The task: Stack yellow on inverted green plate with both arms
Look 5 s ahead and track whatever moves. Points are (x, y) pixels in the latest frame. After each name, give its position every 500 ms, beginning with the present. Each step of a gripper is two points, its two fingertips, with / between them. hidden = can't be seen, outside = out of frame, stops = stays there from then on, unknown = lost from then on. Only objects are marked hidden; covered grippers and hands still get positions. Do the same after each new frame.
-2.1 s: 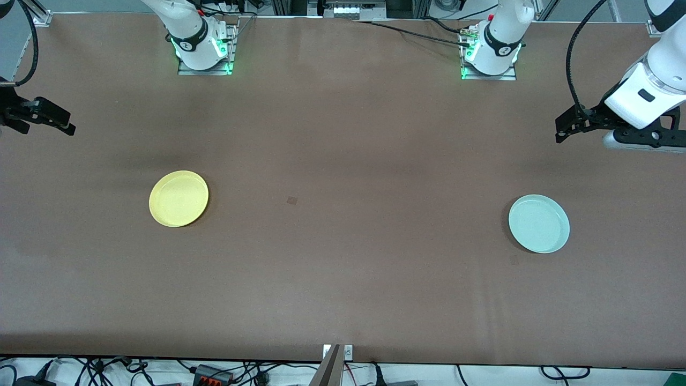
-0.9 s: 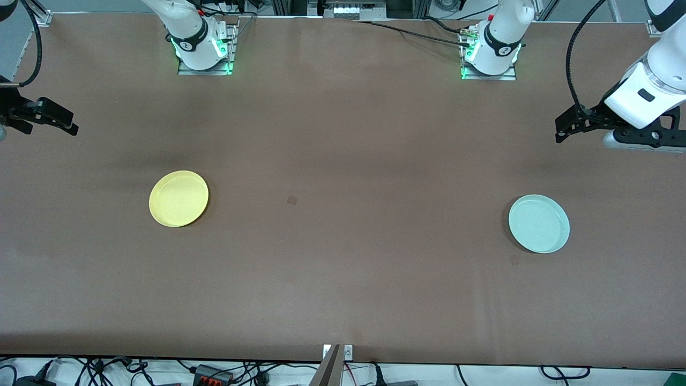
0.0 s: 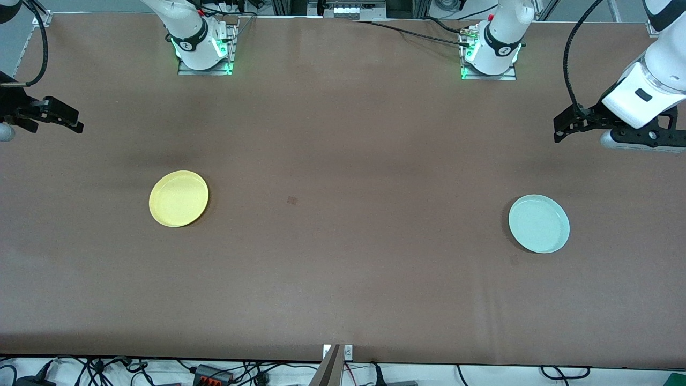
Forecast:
pale green plate: (539, 223) (539, 223) (539, 223) (539, 223) (539, 223) (539, 223) (539, 223) (537, 223) (541, 221) (540, 223) (501, 217)
robot's left gripper: (557, 139)/(599, 142) (558, 140)/(601, 142) (568, 164)/(608, 164) (591, 197)/(626, 194) (576, 217)/(607, 221) (563, 220)/(589, 228) (555, 220)/(574, 228) (558, 222)/(562, 224) (568, 234)/(569, 234) (576, 233)/(577, 233) (527, 218)/(528, 218)
robot's right gripper: (38, 129)/(79, 129) (54, 138)/(96, 137) (50, 142)/(92, 142) (50, 145)/(91, 145) (52, 147)/(93, 146) (52, 147)/(93, 146) (52, 147)/(93, 146) (61, 152)/(101, 151) (89, 167)/(125, 166) (112, 184)/(143, 185) (133, 192)/(161, 194)

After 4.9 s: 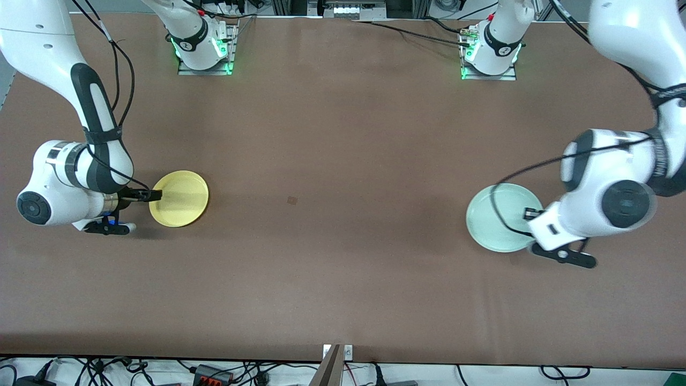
yellow plate: (179, 198) (179, 198) (178, 198) (178, 197) (171, 194) (166, 194) (168, 196) (196, 189) (252, 194) (319, 203) (350, 211)
pale green plate: (505, 218) (484, 212) (463, 207) (446, 202) (436, 200) (403, 203) (396, 207) stops
robot's left gripper: (539, 223)/(540, 223) (483, 195)/(484, 195) (463, 190)/(463, 190) (465, 187)/(466, 186) (449, 186)/(458, 182) (373, 188)/(401, 181) (359, 192)/(389, 184) (429, 204)/(463, 199) (517, 209)/(558, 210) (557, 174)/(600, 179) (573, 154)/(616, 160)
robot's right gripper: (131, 191)/(158, 193) (139, 191)/(161, 193) (146, 190)/(159, 191) (151, 192)/(152, 192) (137, 191)/(138, 191) (134, 191)/(134, 191) (131, 197)/(132, 197) (161, 191)/(162, 191) (221, 192)/(221, 192) (289, 195)/(289, 195) (322, 199)/(323, 200)

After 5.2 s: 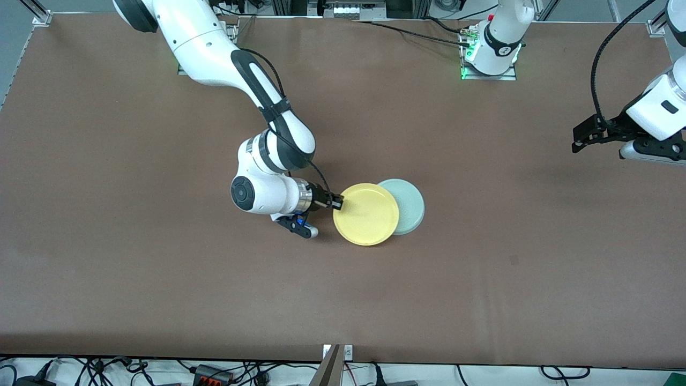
yellow plate: (366, 214) (375, 212) (384, 209) (392, 206) stops
robot's right gripper: (339, 199)/(340, 199) (359, 194)/(359, 195) (365, 191)/(366, 192) (368, 190)/(369, 190) (371, 187)/(372, 187) (371, 186)/(372, 187) (368, 189)/(377, 193) (348, 186)/(373, 196) (268, 188)/(298, 196) (197, 187)/(227, 195) (126, 186)/(163, 194)

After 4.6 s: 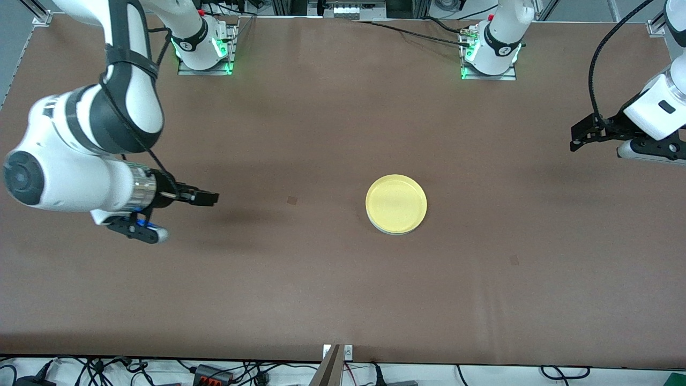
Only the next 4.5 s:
robot's right gripper: (183, 187)/(214, 197) (114, 185)/(152, 193) (53, 178)/(96, 181) (28, 161)/(74, 162) (39, 143)/(83, 144) (51, 129)/(93, 131) stops

